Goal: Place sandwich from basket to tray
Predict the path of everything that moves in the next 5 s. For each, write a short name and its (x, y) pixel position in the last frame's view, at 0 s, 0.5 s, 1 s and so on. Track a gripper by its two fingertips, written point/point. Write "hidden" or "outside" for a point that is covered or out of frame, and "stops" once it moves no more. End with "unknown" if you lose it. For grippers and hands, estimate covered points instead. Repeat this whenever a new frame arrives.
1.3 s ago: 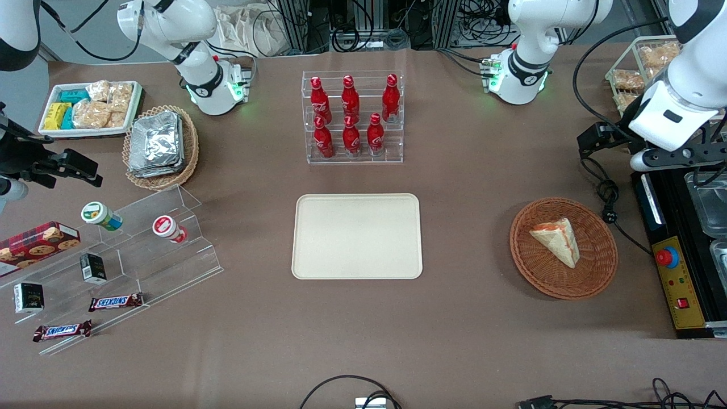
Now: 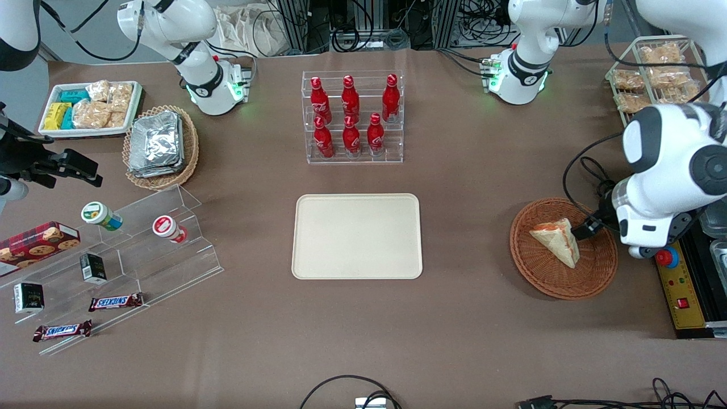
triangular sandwich: (558, 241) (558, 241) (558, 241) (557, 241) (533, 238) (508, 235) (482, 232) (428, 245) (409, 247) stops
gripper: (575, 231)/(602, 209) (562, 244)/(585, 222) (552, 246)/(573, 225) (547, 242)/(563, 225) (551, 236)/(557, 230) (561, 228)/(567, 225) (484, 215)/(491, 215) (426, 230)/(432, 231) (405, 236)/(411, 236) (406, 235)/(411, 235) (396, 238)/(421, 238)

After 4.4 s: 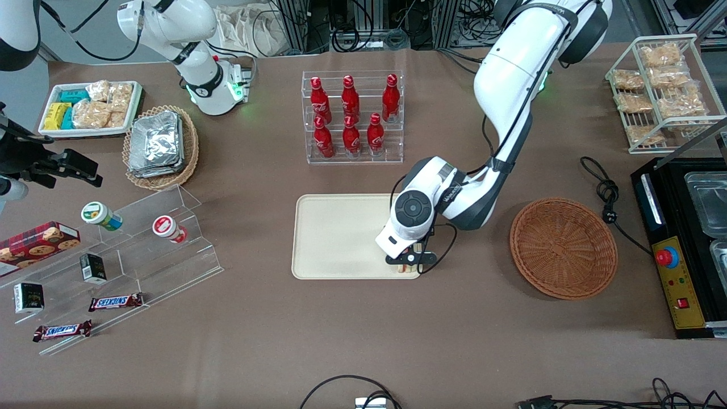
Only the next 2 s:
gripper: (406, 236)/(411, 236) (398, 237)/(420, 237) (396, 241)/(429, 240) (456, 242)/(495, 240) (550, 200)/(591, 193)

